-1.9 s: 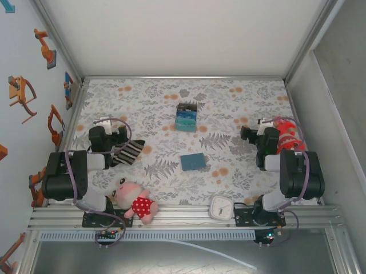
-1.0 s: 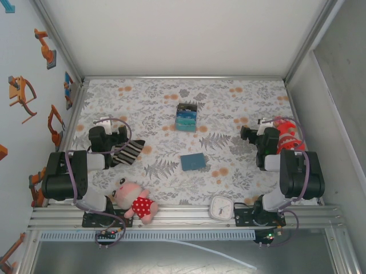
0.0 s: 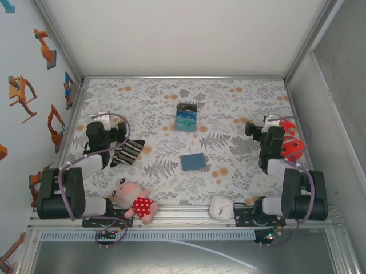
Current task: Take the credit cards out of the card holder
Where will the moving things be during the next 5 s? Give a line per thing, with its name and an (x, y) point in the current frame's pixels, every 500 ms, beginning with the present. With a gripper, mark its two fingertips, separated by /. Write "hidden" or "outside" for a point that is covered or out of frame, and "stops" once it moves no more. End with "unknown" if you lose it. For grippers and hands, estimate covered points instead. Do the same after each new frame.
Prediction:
blue card holder: (193, 162) (193, 162) (193, 162) (194, 162) (194, 161) (194, 160) (192, 154) (191, 148) (191, 146) (192, 143) (196, 138)
robot's left gripper: (102, 123)/(121, 122) (130, 120)/(149, 123) (175, 139)/(189, 151) (189, 153)/(197, 169) (188, 154)/(196, 171) (190, 156)/(195, 167) (187, 153)/(194, 162) (188, 151)/(195, 157) (189, 150)/(196, 156) (182, 140)/(194, 152) (176, 132)/(188, 150)
robot's right gripper: (253, 122)/(273, 125) (260, 123)/(279, 131) (252, 127)/(272, 136) (249, 130)/(268, 139) (249, 131)/(268, 140) (248, 131)/(267, 140) (227, 134)/(241, 144) (203, 139)/(212, 146) (195, 143)/(198, 147) (196, 142)/(197, 143) (202, 133)/(203, 134)

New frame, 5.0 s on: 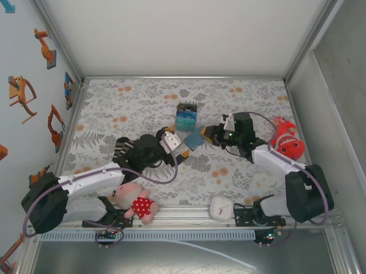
blue card holder: (196, 138) (193, 134) (192, 132) (189, 133) (183, 134) (175, 138) (177, 140) (180, 141) (183, 140) (186, 126) (187, 113)
robot's left gripper: (175, 133)/(188, 150) (180, 131)/(188, 151) (187, 126)/(193, 140) (187, 136)/(187, 136) (176, 138)/(177, 140) (168, 141)/(169, 142) (175, 147)/(175, 148) (177, 147)/(177, 149) (178, 136)/(179, 148) (158, 119)/(171, 130) (165, 113)/(174, 119)
robot's right gripper: (202, 133)/(203, 134) (200, 128)/(200, 130) (199, 127)/(200, 129) (198, 125)/(201, 134) (213, 123)/(226, 122) (211, 136)/(224, 126) (199, 140)/(208, 126) (186, 149)/(190, 137) (187, 147)/(187, 146) (193, 132)/(194, 130) (188, 118)/(189, 118)

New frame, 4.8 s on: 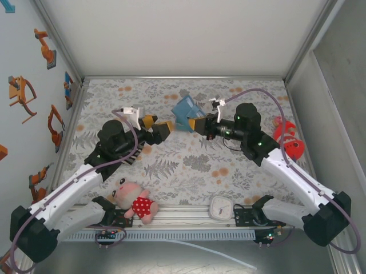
blue card holder: (188, 112) (186, 113) (184, 113) (183, 118) (185, 126) (187, 128) (186, 126) (184, 125) (182, 124) (180, 125) (178, 127)
robot's left gripper: (157, 117)/(170, 123) (175, 114)/(178, 118) (178, 115)/(178, 116) (177, 117)/(178, 118) (180, 127)/(180, 128) (182, 127)/(183, 128) (175, 127)/(180, 132) (176, 130)/(180, 135) (180, 130)/(180, 131) (179, 133)/(180, 133) (176, 133)/(177, 133)
robot's right gripper: (191, 121)/(192, 120) (185, 118)/(186, 117) (185, 121)/(186, 120) (195, 124)/(206, 116) (186, 121)/(195, 116) (183, 118)/(189, 116) (185, 118)/(187, 117) (183, 115)/(184, 114) (180, 112)/(181, 112) (186, 116)/(193, 114) (194, 123)/(204, 120)

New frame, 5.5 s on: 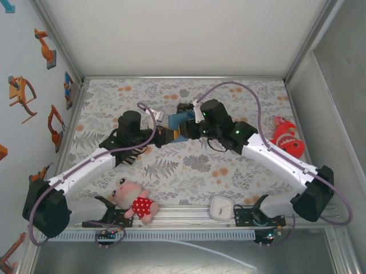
robot's right gripper: (181, 126)/(188, 124) (180, 126)/(187, 124) (180, 125)/(187, 124) (183, 125)/(186, 124) (189, 128)/(189, 128) (197, 124)/(211, 122) (186, 127)/(195, 123) (189, 127)/(192, 125) stops

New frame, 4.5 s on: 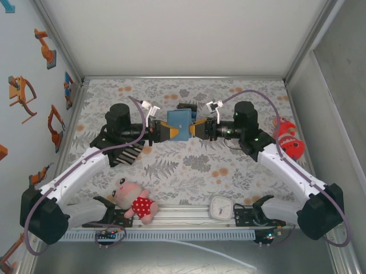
blue card holder: (180, 125) (183, 125) (187, 125) (190, 125) (192, 125) (195, 125) (195, 126) (194, 127) (193, 128) (194, 130) (194, 131)
robot's left gripper: (177, 131)/(177, 131) (179, 129)/(179, 130) (184, 131)/(188, 136) (188, 128)/(196, 133) (187, 125)/(198, 131) (190, 126)/(200, 131) (190, 126)/(201, 131) (192, 127)/(200, 131) (191, 129)/(194, 131) (190, 131)/(191, 131) (190, 132)/(191, 133)
robot's right gripper: (189, 128)/(192, 126) (190, 126)/(190, 125) (196, 130)/(196, 130) (202, 129)/(203, 129) (204, 129)/(204, 129) (205, 129)/(205, 129) (206, 130)/(206, 130) (206, 130)/(206, 130) (208, 128)/(208, 128) (202, 132)/(211, 130) (197, 135)/(213, 130)

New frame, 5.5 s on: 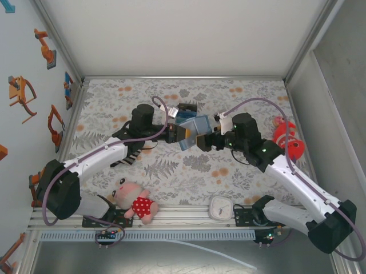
blue card holder: (194, 132) (197, 133) (200, 133) (202, 130) (202, 129) (201, 131) (199, 134) (196, 136) (195, 137) stops
robot's left gripper: (189, 133)/(190, 133) (190, 134)/(191, 135) (190, 133)/(193, 133) (190, 133)/(192, 133) (190, 135)/(191, 135) (189, 137)/(190, 137) (188, 133)/(188, 133) (184, 139)/(185, 139) (181, 143)/(182, 143) (185, 142)/(185, 142) (184, 144)/(185, 144)
robot's right gripper: (198, 137)/(215, 130) (198, 136)/(204, 135) (203, 138)/(204, 138) (205, 135)/(206, 135) (205, 133)/(205, 133) (203, 134)/(208, 135) (207, 136)/(224, 137) (210, 135)/(226, 136) (208, 135)/(218, 136) (201, 139)/(219, 139) (212, 143)/(223, 143)

